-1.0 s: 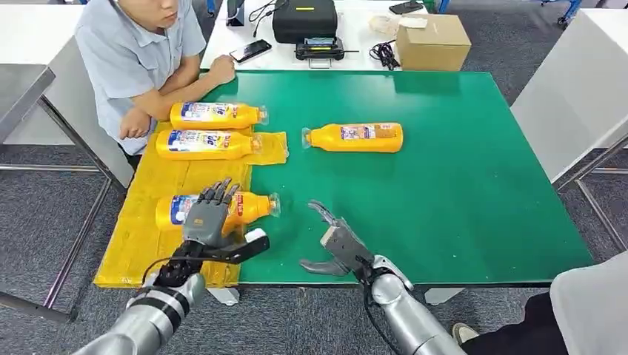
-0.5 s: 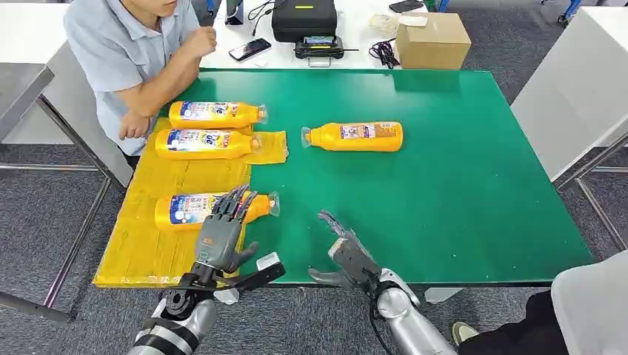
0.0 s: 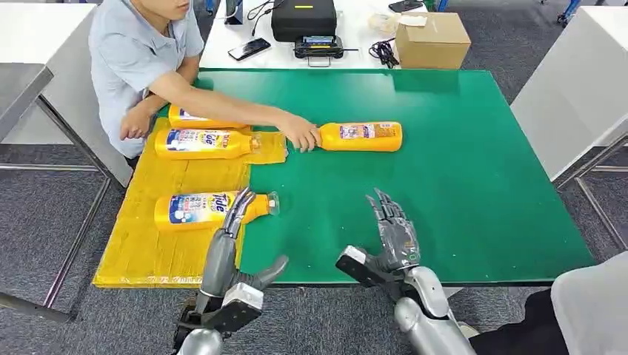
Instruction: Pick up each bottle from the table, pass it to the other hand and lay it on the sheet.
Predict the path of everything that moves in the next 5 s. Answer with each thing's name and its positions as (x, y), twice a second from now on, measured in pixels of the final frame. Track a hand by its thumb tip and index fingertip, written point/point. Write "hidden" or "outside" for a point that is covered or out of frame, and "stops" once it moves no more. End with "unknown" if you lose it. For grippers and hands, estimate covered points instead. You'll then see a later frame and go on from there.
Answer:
orange detergent bottle: (354, 137) (356, 166) (357, 194) (359, 216) (359, 213) (349, 211) (340, 210) (328, 211) (309, 219) (295, 223) (289, 219)
orange detergent bottle: (215, 209) (208, 200) (202, 192) (197, 182) (200, 169) (202, 166) (203, 162) stops
left robot hand: (286, 258)/(252, 193) (287, 260)/(253, 194) (288, 262)/(253, 194) (290, 263)/(254, 194) (291, 261)/(257, 197) (288, 256)/(262, 209) (284, 251)/(266, 221) (283, 246)/(270, 230) (289, 242)/(269, 222) (294, 238)/(271, 217) (295, 235)/(272, 214)
right robot hand: (351, 251)/(368, 196) (358, 248)/(375, 194) (365, 244)/(382, 191) (373, 240)/(390, 188) (379, 235)/(394, 187) (368, 241)/(379, 195) (357, 248)/(364, 203) (345, 254)/(348, 211) (331, 261)/(331, 216) (320, 263)/(319, 218) (315, 261)/(317, 215)
human hand on the right: (315, 128)/(320, 144) (277, 144)/(282, 161) (239, 160)/(244, 178) (210, 167)/(214, 188) (212, 137)/(216, 162) (215, 107)/(220, 124) (218, 77)/(224, 86) (220, 53)/(228, 55) stops

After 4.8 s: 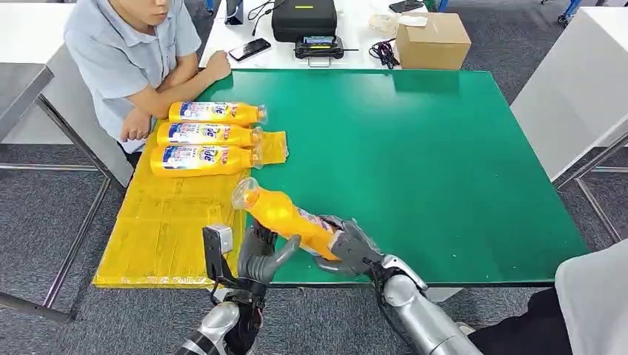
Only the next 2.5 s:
orange detergent bottle: (290, 221) (288, 218) (285, 215) (271, 212) (239, 211) (207, 209)
left robot hand: (297, 237)/(274, 216) (292, 232)/(269, 211) (287, 228)/(265, 207) (276, 224)/(256, 202) (256, 224)/(241, 197) (236, 224)/(227, 191)
right robot hand: (316, 260)/(317, 217) (314, 262)/(317, 213) (312, 264)/(317, 210) (313, 264)/(320, 207) (318, 263)/(327, 206) (324, 262)/(334, 204)

